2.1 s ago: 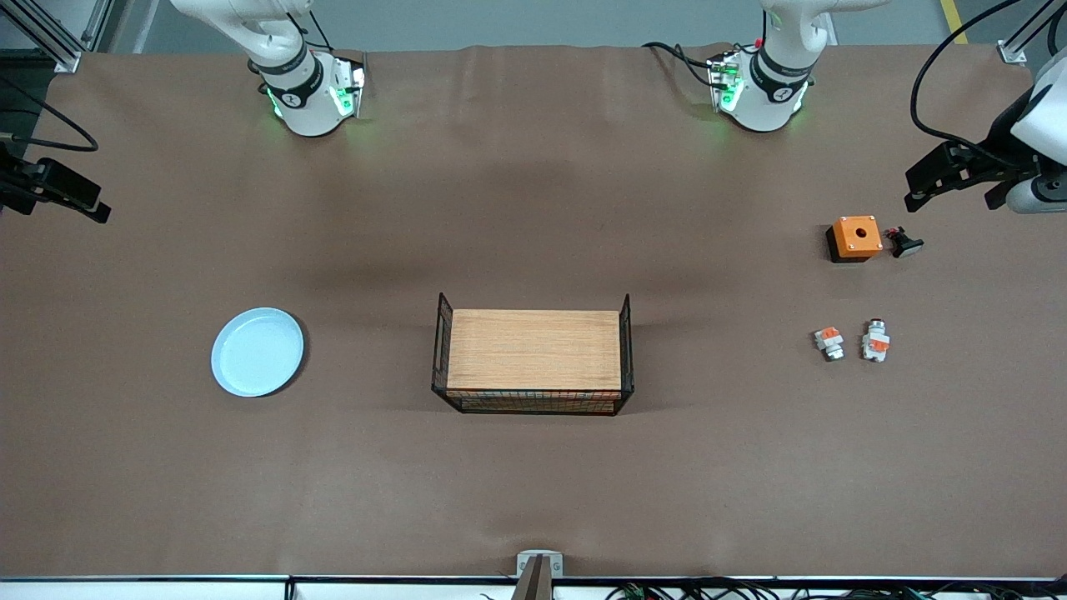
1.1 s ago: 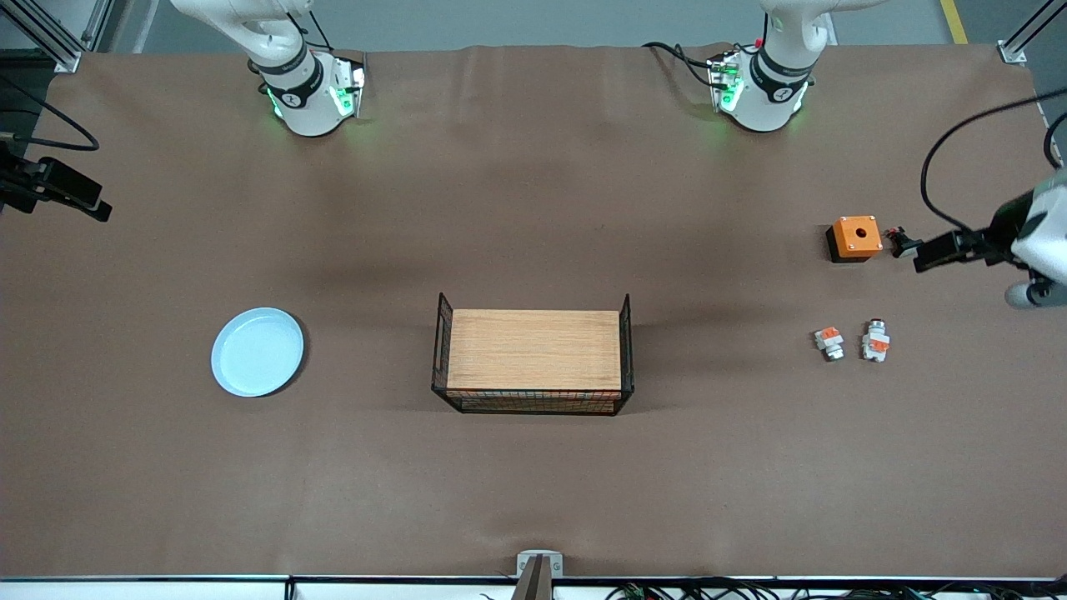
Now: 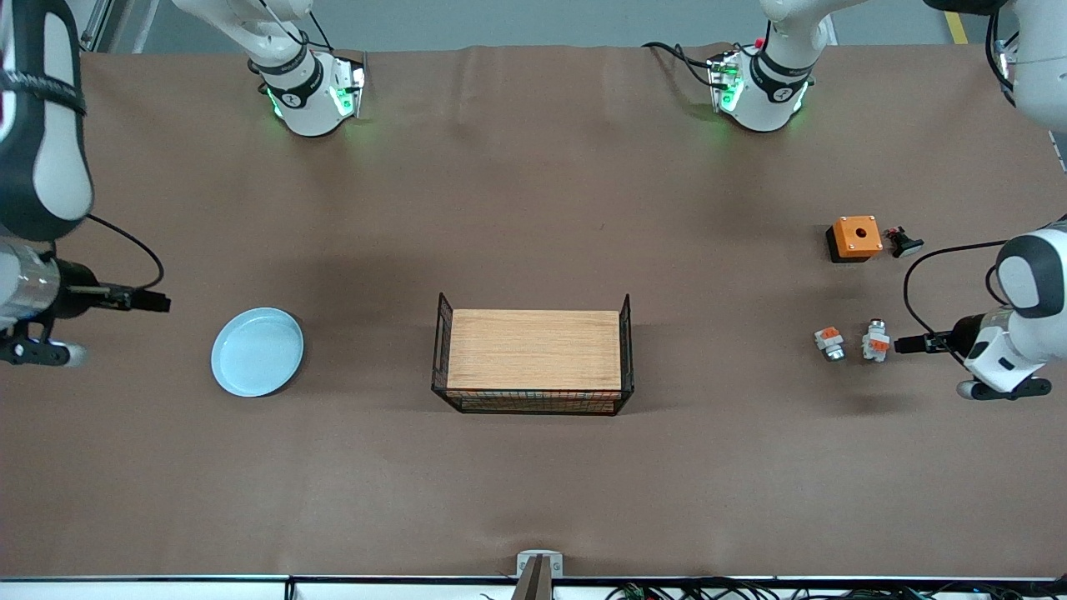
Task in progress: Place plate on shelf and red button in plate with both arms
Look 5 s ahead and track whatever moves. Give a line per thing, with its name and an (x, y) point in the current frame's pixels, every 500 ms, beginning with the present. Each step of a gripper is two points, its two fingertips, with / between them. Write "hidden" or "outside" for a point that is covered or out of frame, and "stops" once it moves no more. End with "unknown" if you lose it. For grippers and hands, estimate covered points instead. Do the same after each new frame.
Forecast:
light blue plate: (258, 352) (258, 352) (258, 352) (259, 352) (259, 352) (260, 352) (259, 357) (258, 362) (257, 324) (292, 254) (390, 232)
red and white push button: (875, 342) (875, 342) (875, 342) (877, 339) (879, 333) (882, 327) (888, 322) (894, 318) stops
robot's left gripper: (899, 348)/(943, 343) (870, 346)/(909, 346) (858, 341)/(887, 341) (876, 337)/(896, 338) (902, 326)/(925, 328) (866, 325)/(889, 325) (869, 311)/(892, 311) stops
robot's right gripper: (109, 297)/(164, 303) (149, 326)/(198, 331) (170, 343)/(214, 348) (187, 350)/(225, 354) (200, 352)/(226, 355) (208, 352)/(223, 354) (215, 355)/(217, 355) (207, 357)/(209, 357) (196, 315)/(198, 315) (235, 224)/(236, 225) (353, 185)/(354, 186)

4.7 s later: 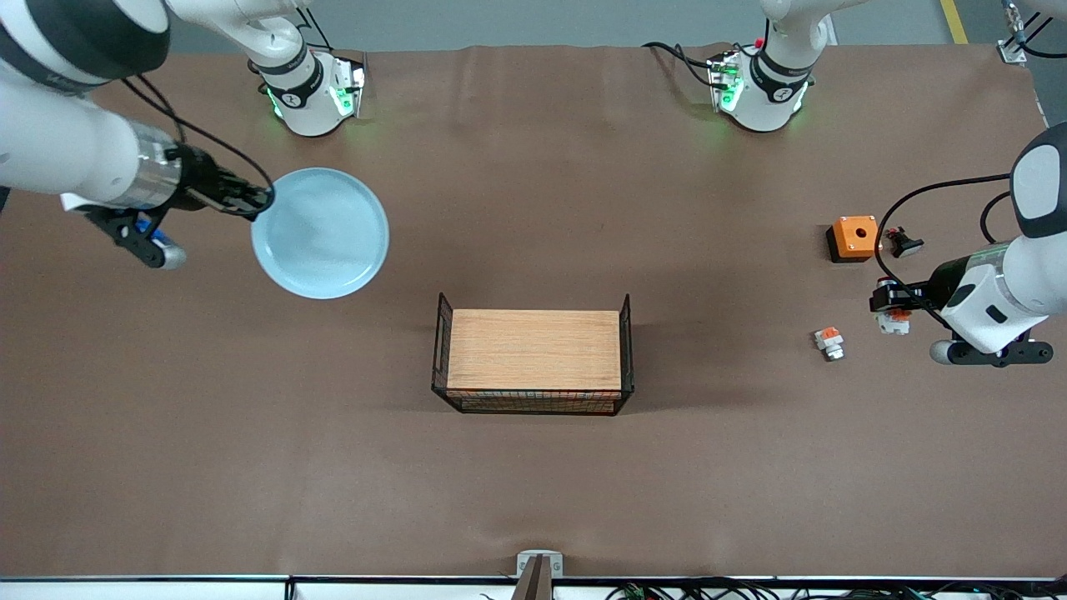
light blue plate: (320, 233) (452, 230) (503, 260) (532, 285) (540, 308) (540, 323) (536, 332) (533, 341) stops
red and white push button: (894, 315) (897, 315) (898, 315) (899, 315) (892, 315) (848, 309) (786, 300) (723, 290) (663, 295) (604, 303) (544, 311)
robot's left gripper: (873, 306)/(897, 306) (875, 306)/(900, 306) (877, 306)/(901, 306) (877, 306)/(901, 306) (872, 306)/(896, 306) (846, 306)/(871, 305) (784, 294)/(809, 291) (707, 283)/(731, 277) (623, 287)/(644, 278) (549, 293)/(568, 281) (532, 317)/(549, 305)
robot's right gripper: (274, 195)/(275, 196) (422, 176)/(422, 177) (489, 198)/(489, 200) (520, 232)/(520, 233) (529, 259)/(529, 260) (529, 274)/(529, 275) (521, 289)/(521, 290) (519, 281)/(524, 303) (506, 243)/(519, 290) (405, 149)/(440, 195) (205, 130)/(255, 159)

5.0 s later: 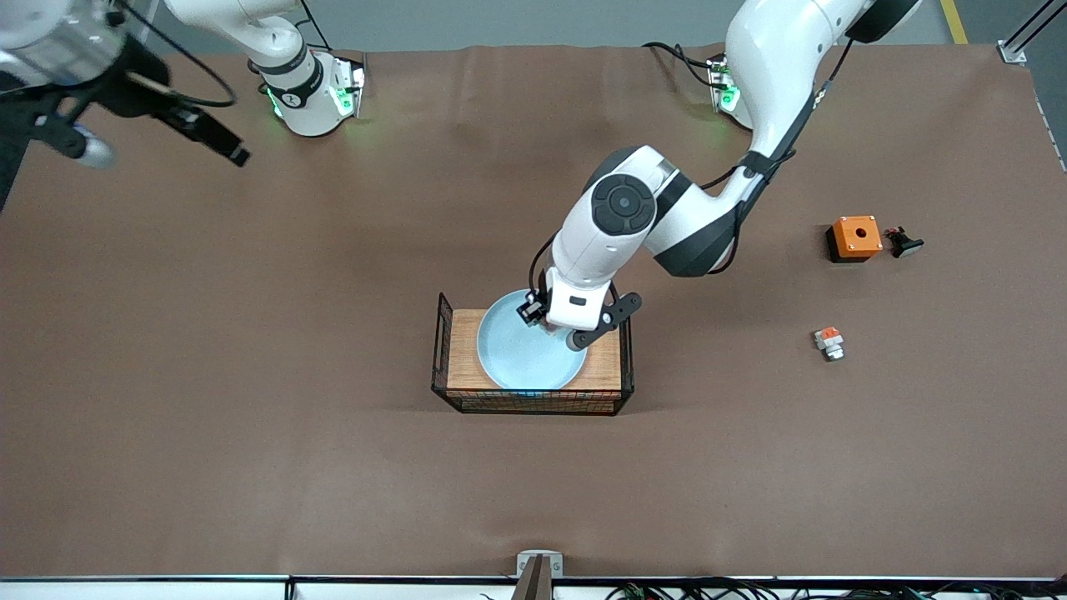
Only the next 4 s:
robot's left gripper: (531, 318)/(548, 306) (525, 330)/(543, 317) (525, 352)/(564, 323) (636, 365)/(673, 326) (761, 338)/(809, 306) (887, 291)/(949, 273) (924, 256)/(994, 245) (915, 232)/(987, 224) (910, 188)/(982, 184)
robot's right gripper: (195, 131)/(245, 160) (94, 167)/(148, 181) (68, 177)/(130, 188) (67, 221)/(130, 232) (59, 235)/(123, 247) (66, 239)/(130, 251) stops

